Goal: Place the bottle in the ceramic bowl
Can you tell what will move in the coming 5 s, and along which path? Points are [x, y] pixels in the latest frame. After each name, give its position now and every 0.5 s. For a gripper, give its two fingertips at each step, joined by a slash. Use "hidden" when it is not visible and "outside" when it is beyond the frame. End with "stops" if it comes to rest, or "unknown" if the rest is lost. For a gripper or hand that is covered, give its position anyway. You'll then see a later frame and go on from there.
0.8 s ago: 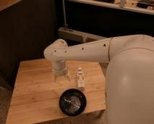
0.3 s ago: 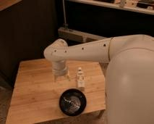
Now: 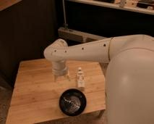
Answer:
white plastic bottle: [81, 79] [81, 79] [81, 79] [81, 79] [81, 79] [81, 79] [81, 79] [81, 79] [80, 79] [79, 79] [78, 78]
robot's right gripper: [54, 80]/[69, 79] [54, 80]/[69, 79] [54, 80]/[69, 79] [54, 80]/[69, 79] [61, 79]/[74, 78] [68, 78]/[80, 77] [68, 78]/[80, 76] [70, 78]/[82, 76] [73, 79]/[85, 77] [73, 81]/[84, 80] [76, 82]/[79, 81]

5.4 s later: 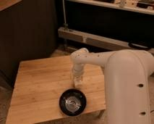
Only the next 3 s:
white plastic bottle: [77, 77] [76, 72] [73, 73] [72, 83] [72, 97] [72, 101] [72, 102]
robot's right gripper: [75, 79]/[76, 79] [76, 73]/[77, 73] [74, 74]/[75, 74] [70, 85]/[71, 85] [72, 98]/[75, 97] [67, 105]/[79, 100] [65, 106]/[81, 99]

